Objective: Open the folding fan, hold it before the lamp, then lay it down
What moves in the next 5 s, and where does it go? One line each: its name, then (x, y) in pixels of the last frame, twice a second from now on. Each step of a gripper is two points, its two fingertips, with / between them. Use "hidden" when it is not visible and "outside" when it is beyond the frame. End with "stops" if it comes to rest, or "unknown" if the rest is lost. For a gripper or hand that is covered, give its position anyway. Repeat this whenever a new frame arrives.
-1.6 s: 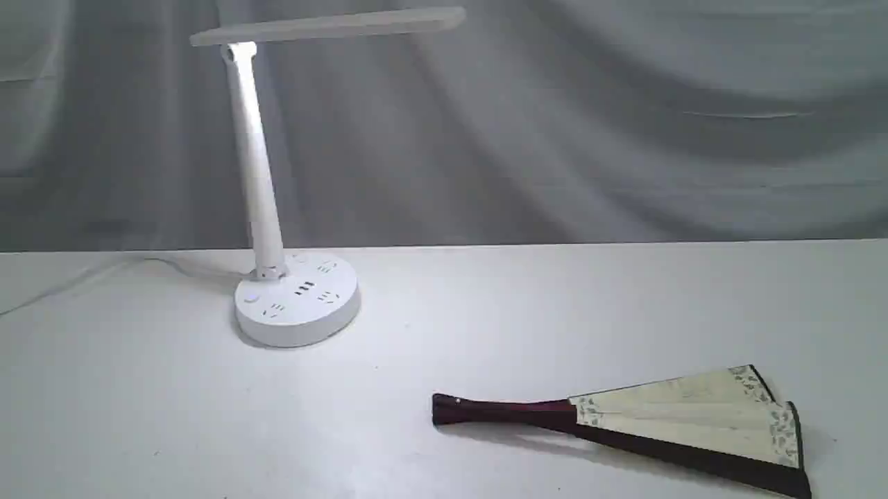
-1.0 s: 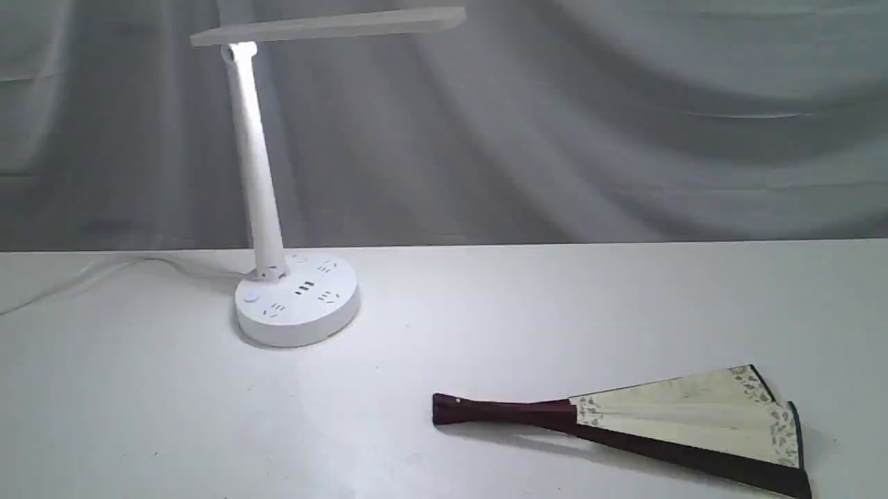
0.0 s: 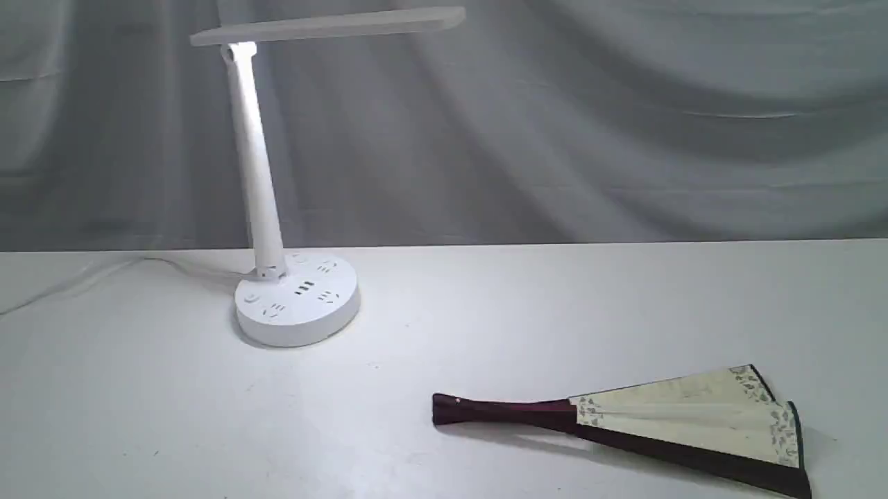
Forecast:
robot's left gripper: outside outside outside outside outside (75, 472)/(108, 481) (238, 434)/(265, 448) (385, 382)/(410, 399) (441, 348)/(464, 365) (459, 363)/(493, 392) (455, 393)/(495, 429)

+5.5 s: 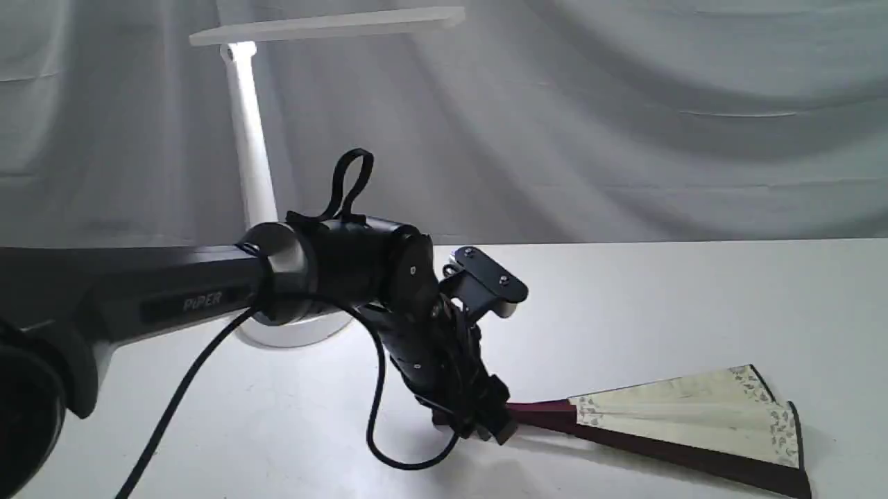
folding paper fan: (666, 424) (666, 424) (668, 424) (676, 422) (682, 419) (681, 412) stops
robot's left gripper: (453, 389)/(496, 433) (444, 410)/(496, 443) (440, 406)/(493, 438) (468, 389)/(517, 424) (472, 395)/(516, 437) (488, 384)/(528, 431) (486, 415)/(543, 439) (492, 466)/(558, 472) (512, 482)/(580, 493) (451, 432)/(514, 460) (406, 421)/(469, 442)
robot's right gripper: outside outside outside outside outside outside outside outside (881, 485)/outside (743, 419)/(789, 469) (669, 398)/(697, 448)

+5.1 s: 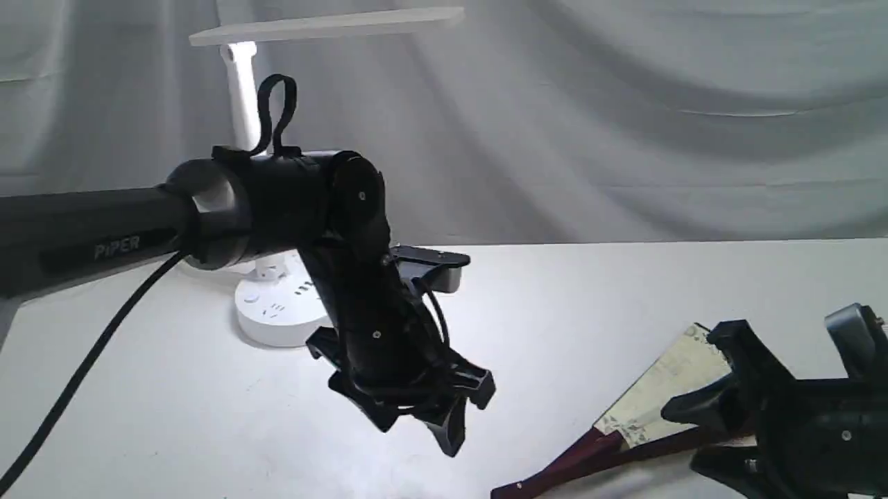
folding paper fan: (681, 410) (681, 410) (681, 410) (676, 407) (658, 404) (631, 400) (632, 371) (641, 340) stops
robot's left gripper: (403, 424)/(465, 445) (409, 431)/(471, 452) (413, 431)/(475, 453) (413, 431)/(475, 453) (414, 431)/(475, 453) (414, 431)/(474, 454) (414, 426)/(467, 458) (436, 405)/(472, 430) (405, 399)/(405, 399) (401, 363)/(401, 364) (389, 359)/(389, 359)
robot's right gripper: (667, 403)/(695, 454) (660, 450)/outside (638, 422)/(663, 469) (631, 422)/(651, 463) (633, 434)/(641, 450) (615, 430)/(621, 440) (606, 365)/(608, 372) (647, 359)/(648, 365) (646, 365)/(648, 371) stops

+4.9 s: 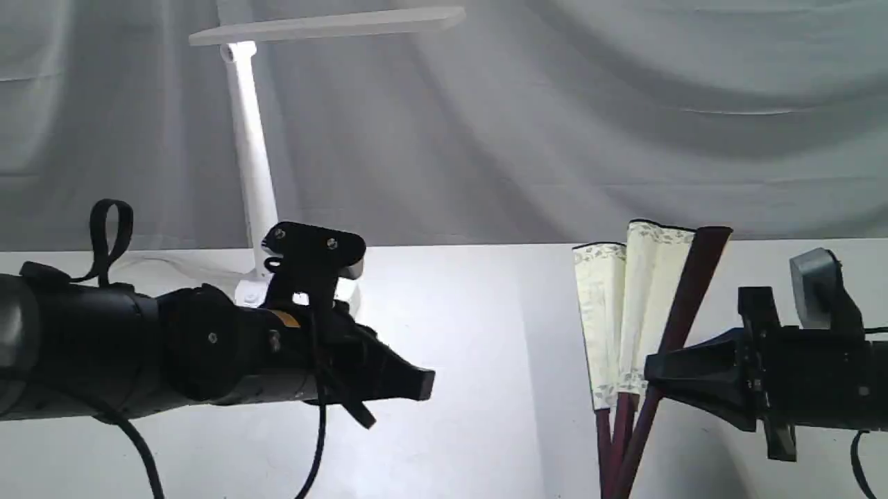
folding paper fan: (637, 341) (637, 341) (632, 343) (566, 363) (504, 383) (488, 386) (482, 384) (477, 381) stops
robot's left gripper: (389, 358)/(389, 358) (388, 340)/(388, 340) (455, 316)/(455, 316) (388, 316)/(400, 314) (394, 375)/(406, 339) (404, 416)/(414, 374) (406, 420)/(414, 375) (405, 387)/(411, 343) (436, 359)/(442, 318) (437, 361)/(443, 320) (436, 383)/(442, 348)
robot's right gripper: (646, 371)/(647, 377) (646, 371)/(647, 377) (646, 371)/(647, 377) (567, 404)/(569, 409) (523, 431)/(526, 436) (490, 437)/(493, 442) stops

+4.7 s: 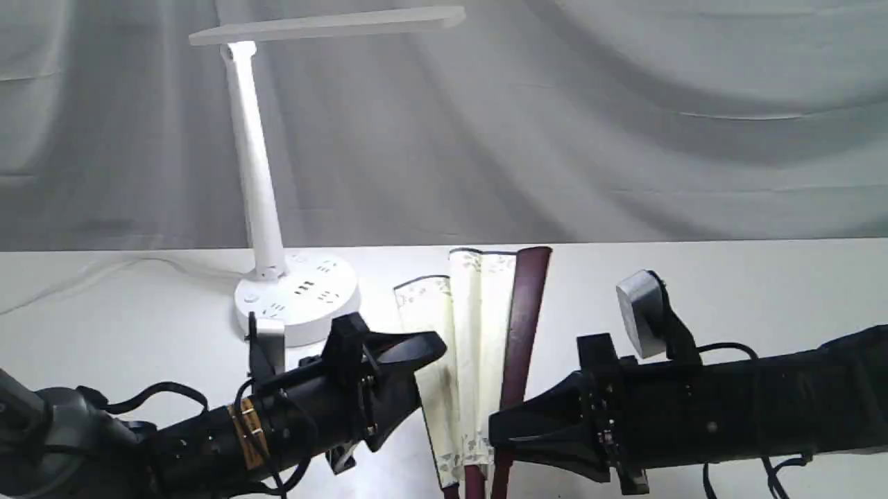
folding paper fan: (475, 380) (475, 380) (476, 380) (473, 385) (479, 388) (483, 390) (483, 378) (486, 380) (484, 373) (486, 357) (488, 342)
robot's left gripper: (437, 380)/(444, 340) (438, 385)/(444, 351) (440, 360)/(441, 356) (438, 361)/(439, 359) (439, 363)/(439, 362) (446, 374)/(446, 373) (443, 359)/(443, 357) (454, 357)/(454, 356) (451, 353)/(452, 351) (446, 327)/(446, 325) (417, 318)/(417, 317)
robot's right gripper: (490, 433)/(492, 438) (490, 433)/(492, 438) (491, 433)/(493, 438) (484, 400)/(499, 431) (485, 356)/(502, 385) (477, 339)/(493, 366) (498, 323)/(512, 350) (501, 329)/(509, 343) (503, 325)/(505, 331) (533, 306)/(535, 312) (561, 291)/(562, 297)

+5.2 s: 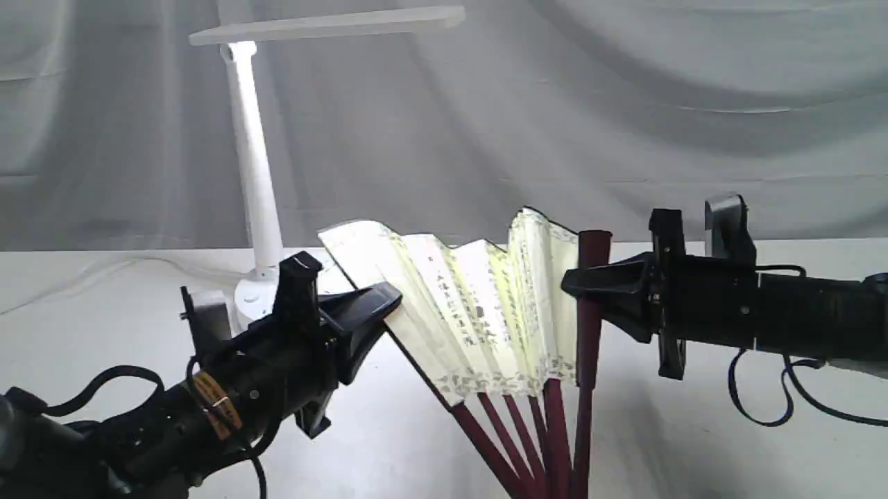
folding paper fan: (488, 335) (497, 319) (522, 304) (512, 290) (505, 280) (509, 283) (519, 281) (523, 271) (521, 258) (490, 230) (441, 200)
robot's left gripper: (399, 296)/(399, 295) (365, 276)/(365, 275) (359, 287)/(359, 285) (315, 290)/(315, 288) (307, 292)/(306, 290) (303, 294)/(303, 292) (311, 281)/(310, 279) (313, 282)/(313, 280) (310, 281)/(309, 279) (277, 265)/(276, 262) (209, 237)/(207, 234)
robot's right gripper: (561, 288)/(563, 295) (615, 270)/(616, 278) (674, 260)/(675, 267) (733, 258)/(733, 267) (734, 267)/(734, 275) (755, 281)/(755, 290) (771, 302)/(771, 312) (806, 286)/(805, 296) (805, 287)/(805, 297) (791, 236)/(790, 245) (728, 217)/(727, 227)

